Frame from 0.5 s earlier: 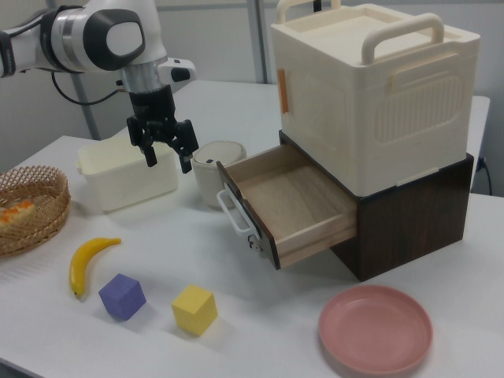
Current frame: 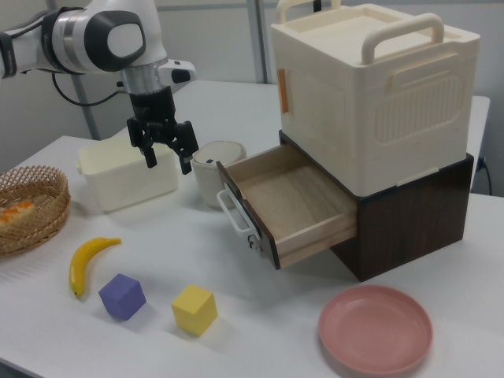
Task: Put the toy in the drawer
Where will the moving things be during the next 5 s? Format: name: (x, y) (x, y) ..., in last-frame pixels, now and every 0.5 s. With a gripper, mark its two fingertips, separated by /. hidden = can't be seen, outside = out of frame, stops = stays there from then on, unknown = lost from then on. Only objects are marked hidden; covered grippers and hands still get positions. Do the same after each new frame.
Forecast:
toy panda: (263, 239) (263, 239) (263, 239) (263, 239) (263, 239) (263, 239) (263, 239) (263, 239) (261, 238) (255, 236) (222, 225)
wooden drawer with white handle: (293, 203) (293, 203) (293, 203) (293, 203) (293, 203) (295, 202) (299, 201) (303, 199) (305, 198) stops
gripper: (187, 172)/(155, 167) (182, 177)/(150, 172) (177, 176)/(145, 171) (179, 191)/(151, 185) (194, 221)/(171, 213) (221, 234)/(196, 224) (250, 246)/(223, 236) (261, 245)/(233, 236) (264, 243)/(241, 237) (260, 241)/(247, 238) (236, 227)/(223, 226)

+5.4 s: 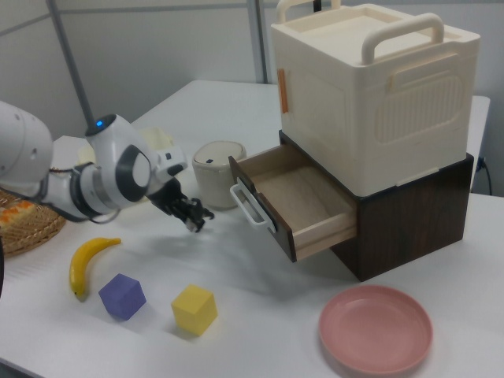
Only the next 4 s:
toy panda: (198, 218) (182, 183) (203, 163) (231, 149) (280, 169) (287, 186) (291, 194) stops
gripper: (205, 225)/(193, 224) (185, 190)/(175, 185) (189, 159)/(179, 152) (232, 157)/(223, 148) (280, 177)/(271, 167) (285, 181)/(274, 169) (272, 185)/(249, 164) (191, 162)/(165, 150) (176, 163)/(147, 154)

